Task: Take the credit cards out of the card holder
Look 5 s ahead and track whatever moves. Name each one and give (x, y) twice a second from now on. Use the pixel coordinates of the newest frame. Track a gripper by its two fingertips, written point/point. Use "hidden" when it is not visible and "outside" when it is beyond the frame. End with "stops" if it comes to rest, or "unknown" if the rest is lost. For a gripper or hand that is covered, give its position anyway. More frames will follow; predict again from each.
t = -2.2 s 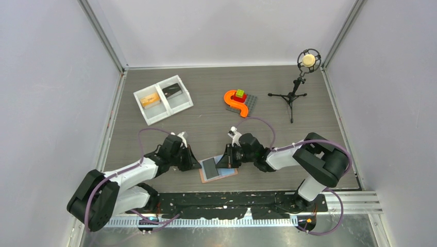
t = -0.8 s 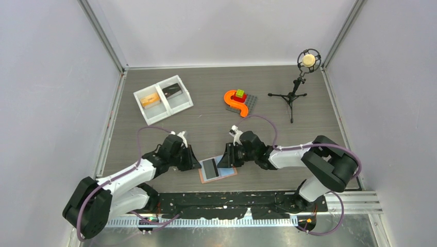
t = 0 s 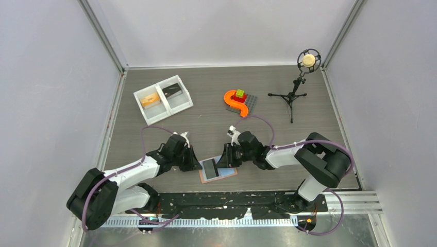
black credit card: (211, 169) (211, 169) (212, 167) (217, 164) (219, 159) (220, 154) (219, 151) (219, 150) hidden (215, 145) (219, 158)
robot's left gripper: (201, 167)/(201, 167) (201, 167)/(201, 167) (200, 167)/(201, 167) (199, 167)/(201, 167) (202, 155)/(207, 156) (209, 157)/(217, 165) (209, 154)/(219, 163) (211, 154)/(215, 158) (212, 155)/(212, 155) (210, 152)/(211, 152) (213, 167)/(213, 167)
robot's right gripper: (216, 166)/(219, 166) (214, 166)/(216, 166) (217, 165)/(217, 165) (221, 163)/(221, 163) (226, 157)/(226, 157) (225, 152)/(225, 152) (225, 150)/(225, 150) (223, 149)/(223, 149) (222, 147)/(224, 149) (232, 146)/(236, 144) (230, 145)/(233, 139)

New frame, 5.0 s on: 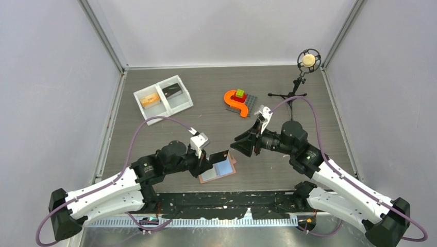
black credit card: (218, 157) (222, 167) (225, 172) (226, 168) (227, 149) (230, 137) (231, 138) (227, 150) (226, 161) (225, 161) (224, 153)
robot's left gripper: (212, 165)/(213, 165) (216, 176)/(216, 176) (217, 178)/(217, 178) (211, 163)/(215, 169) (214, 148)/(220, 153) (223, 141)/(226, 143) (226, 142)/(226, 142) (220, 158)/(220, 158) (218, 167)/(218, 167) (217, 167)/(218, 167) (212, 153)/(216, 158)
robot's right gripper: (231, 145)/(234, 139) (224, 161)/(224, 155) (217, 169)/(217, 164) (216, 157)/(216, 157) (225, 132)/(225, 132) (238, 124)/(238, 124) (238, 126)/(239, 128) (239, 142)/(244, 135) (234, 159)/(236, 152) (232, 155)/(232, 155) (234, 146)/(234, 145)

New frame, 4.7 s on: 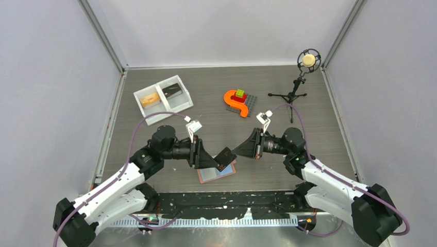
black credit card: (225, 159) (226, 148) (229, 141) (231, 139) (232, 138) (232, 138) (232, 139) (230, 138) (217, 126) (187, 100) (168, 87)
robot's left gripper: (215, 160)/(217, 163) (214, 152)/(218, 154) (218, 146)/(218, 147) (218, 145)/(221, 145) (217, 142)/(221, 143) (215, 141)/(219, 142) (216, 140)/(219, 141) (221, 139)/(222, 139) (214, 128)/(214, 128) (175, 99)/(176, 98) (163, 86)/(163, 85)
robot's right gripper: (232, 151)/(232, 151) (236, 141)/(236, 141) (241, 137)/(241, 137) (242, 137)/(242, 137) (243, 136)/(243, 136) (243, 136)/(243, 136) (243, 136)/(243, 136) (242, 136)/(242, 137) (240, 138)/(238, 142) (236, 142)/(237, 141) (244, 138)/(253, 133)

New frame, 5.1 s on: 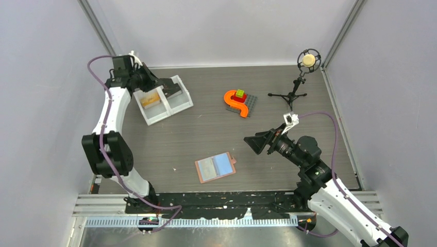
robot's left gripper: (162, 83)/(163, 83) (164, 84)/(165, 84) (166, 84)/(166, 84) (165, 87)/(166, 86) (165, 86)/(166, 86) (165, 87)/(165, 86) (163, 86)/(165, 84) (160, 82)/(163, 80) (177, 91)/(177, 91) stops
robot's right gripper: (245, 138)/(255, 134) (247, 135)/(259, 132) (247, 132)/(260, 130) stops

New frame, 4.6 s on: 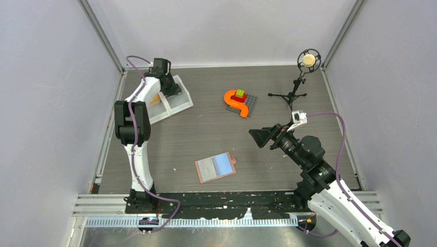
robot's left gripper: (176, 93)/(177, 93) (177, 95)/(177, 95) (176, 94)/(176, 94) (175, 92)/(175, 92) (175, 93)/(175, 92) (174, 97)/(178, 94) (166, 129)/(184, 124) (152, 144)/(172, 140) (145, 145)/(166, 142) stops
robot's right gripper: (250, 130)/(262, 128) (249, 130)/(261, 128) (250, 130)/(262, 128) (250, 129)/(263, 127) (250, 129)/(263, 127) (249, 134)/(264, 133) (236, 150)/(249, 148) (211, 162)/(223, 158) (197, 168)/(208, 163) (201, 171)/(210, 166) (203, 169)/(208, 167)

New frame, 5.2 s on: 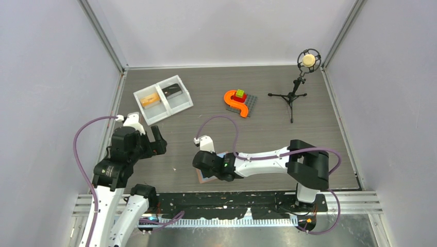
robot's left gripper: (145, 146)/(166, 142) (165, 150)/(179, 147) (177, 155)/(187, 151) (179, 157)/(189, 153) (176, 153)/(187, 150) (173, 153)/(184, 150) (163, 149)/(176, 147) stops
robot's right gripper: (202, 169)/(207, 167) (206, 165)/(210, 164) (209, 161)/(210, 161) (225, 156)/(231, 155) (223, 153)/(231, 151) (204, 163)/(217, 157) (201, 169)/(213, 162) stops

